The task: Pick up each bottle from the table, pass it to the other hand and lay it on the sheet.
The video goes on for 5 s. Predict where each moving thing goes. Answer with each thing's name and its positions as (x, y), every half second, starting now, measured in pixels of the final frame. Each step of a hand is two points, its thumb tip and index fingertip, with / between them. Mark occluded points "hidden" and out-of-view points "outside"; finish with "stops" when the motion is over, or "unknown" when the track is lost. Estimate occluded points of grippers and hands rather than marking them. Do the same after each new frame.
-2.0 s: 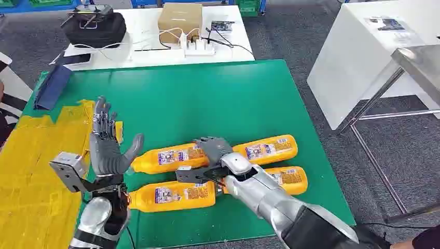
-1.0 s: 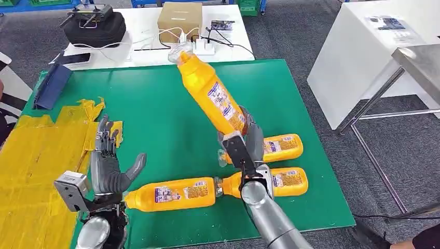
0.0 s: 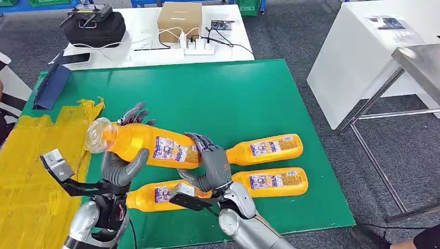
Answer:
orange detergent bottle: (147, 146) (145, 145) (114, 125) (74, 132) (80, 142) (85, 152) (90, 155) (93, 146) (76, 62) (91, 49) (104, 51)
orange detergent bottle: (170, 195) (170, 195) (170, 195) (170, 195) (168, 193) (167, 190) (166, 186) (167, 178) (196, 141) (193, 133) (176, 132)
left robot hand: (145, 149)/(143, 103) (144, 147)/(142, 120) (142, 129)/(103, 104) (113, 136)/(104, 110) (123, 138)/(116, 109) (133, 141)/(127, 108) (142, 141)/(127, 103) (149, 135)/(111, 94) (138, 146)/(120, 107) (147, 155)/(138, 112) (154, 157)/(143, 116)
right robot hand: (179, 170)/(186, 134) (176, 173)/(183, 136) (175, 175)/(191, 125) (182, 188)/(180, 142) (185, 195)/(178, 153) (188, 201)/(176, 163) (189, 203)/(176, 169) (187, 198)/(179, 166) (202, 171)/(213, 138) (200, 166)/(214, 131) (193, 166)/(201, 127)
human hand: outside outside outside outside outside outside (24, 129)/(29, 141) (67, 136)/(76, 162) (64, 68)/(93, 79) (82, 54)/(108, 60) (94, 52)/(112, 59)

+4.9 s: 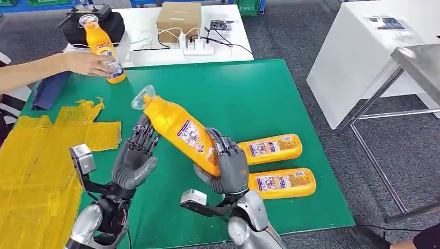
orange detergent bottle: (182, 133) (151, 127) (124, 144) (127, 144) (126, 143) (117, 138) (110, 139) (106, 144) (111, 147) (113, 148) (102, 133)
orange detergent bottle: (263, 150) (263, 150) (263, 150) (263, 150) (263, 150) (263, 150) (262, 150) (261, 151) (261, 150) (258, 149) (253, 147)
orange detergent bottle: (272, 184) (272, 184) (272, 184) (272, 184) (272, 184) (272, 184) (270, 185) (268, 186) (272, 191) (269, 190) (264, 188)
left robot hand: (155, 159)/(146, 116) (147, 149)/(131, 120) (146, 155)/(149, 113) (146, 153)/(148, 121) (140, 152)/(139, 124) (126, 150)/(118, 121) (117, 151)/(106, 124) (119, 153)/(106, 128) (145, 155)/(131, 119) (165, 157)/(148, 111) (172, 161)/(155, 111)
right robot hand: (195, 166)/(206, 129) (184, 165)/(181, 122) (167, 180)/(153, 140) (163, 182)/(150, 146) (173, 176)/(169, 139) (204, 158)/(222, 113) (234, 151)/(249, 106) (261, 154)/(261, 114) (276, 162)/(274, 128) (277, 163)/(274, 134) (273, 161)/(270, 133)
human hand: (96, 53)/(115, 59) (87, 50)/(100, 60) (4, 73)/(8, 80) (5, 76)/(9, 83) (6, 78)/(11, 85) (7, 79)/(13, 86) (8, 81)/(14, 87) (8, 81)/(15, 88) (9, 79)/(15, 86) (27, 84)/(40, 94) (40, 91)/(61, 106)

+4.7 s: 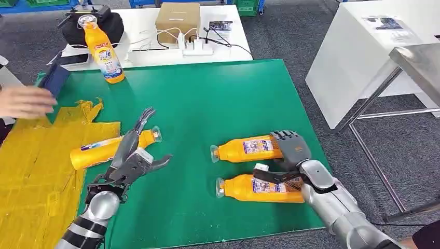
orange detergent bottle: (113, 148) (94, 123) (79, 97) (85, 67) (91, 67) stops
orange detergent bottle: (255, 148) (252, 146) (249, 138) (242, 103) (188, 128) (151, 150) (145, 148) (143, 144) (143, 131) (98, 136) (80, 144)
orange detergent bottle: (266, 188) (262, 188) (258, 188) (254, 186) (254, 186) (254, 186) (254, 186) (254, 186) (254, 186) (255, 185) (257, 183)
left robot hand: (170, 158)/(152, 109) (174, 163)/(157, 112) (176, 171)/(161, 118) (174, 184)/(168, 132) (173, 182)/(165, 133) (172, 176)/(162, 123) (168, 171)/(156, 124) (162, 162)/(149, 128) (155, 149)/(134, 118) (116, 148)/(111, 118) (105, 152)/(95, 124)
right robot hand: (274, 162)/(271, 133) (272, 160)/(269, 132) (267, 155)/(269, 126) (256, 134)/(278, 101) (206, 160)/(216, 121) (176, 180)/(181, 141) (171, 182)/(175, 142) (175, 184)/(179, 142) (190, 184)/(197, 135) (223, 192)/(221, 149) (255, 198)/(250, 160)
human hand: (40, 88)/(56, 100) (41, 93)/(65, 110) (51, 93)/(79, 113) (102, 78)/(110, 87) (84, 90)/(100, 96) (15, 100)/(25, 110) outside outside outside outside outside

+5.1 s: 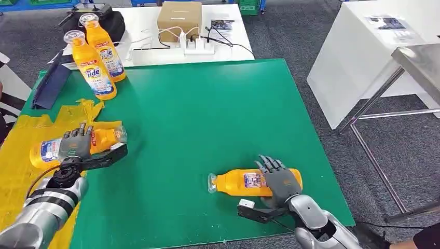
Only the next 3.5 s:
orange detergent bottle: (76, 146) (76, 147) (76, 149) (76, 151) (13, 154) (43, 96) (58, 65) (59, 47)
orange detergent bottle: (258, 182) (229, 172) (200, 162) (171, 151) (147, 157) (148, 159) (141, 153) (89, 128)
left robot hand: (103, 153)/(91, 126) (126, 159)/(115, 124) (149, 165)/(138, 121) (171, 171)/(162, 119) (170, 177)/(163, 119) (172, 177)/(166, 129) (165, 168)/(153, 129) (116, 141)/(111, 106)
right robot hand: (262, 199)/(256, 162) (235, 191)/(233, 154) (208, 184)/(211, 146) (181, 177)/(188, 138) (161, 188)/(162, 144) (160, 191)/(164, 144) (161, 193)/(177, 138) (200, 175)/(229, 122)
human hand: outside outside outside (48, 144)/(59, 160) (15, 161)/(34, 173) (45, 110)/(72, 119) (80, 84)/(88, 91) (66, 73)/(82, 77)

